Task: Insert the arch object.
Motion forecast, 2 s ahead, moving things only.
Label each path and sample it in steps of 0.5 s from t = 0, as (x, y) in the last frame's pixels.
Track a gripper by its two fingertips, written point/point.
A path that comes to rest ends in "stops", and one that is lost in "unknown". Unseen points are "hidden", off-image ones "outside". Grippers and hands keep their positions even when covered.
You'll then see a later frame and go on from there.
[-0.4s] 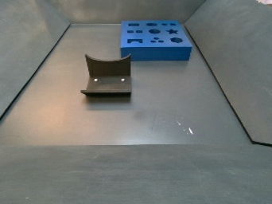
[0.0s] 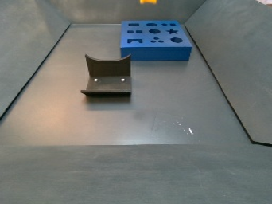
yellow arch block: (149, 0) (142, 9) (136, 24) (136, 25) (136, 29)
robot gripper: outside (132, 3)/(152, 3) (127, 20)/(146, 20) (127, 21)/(146, 21) (127, 26)/(146, 26)

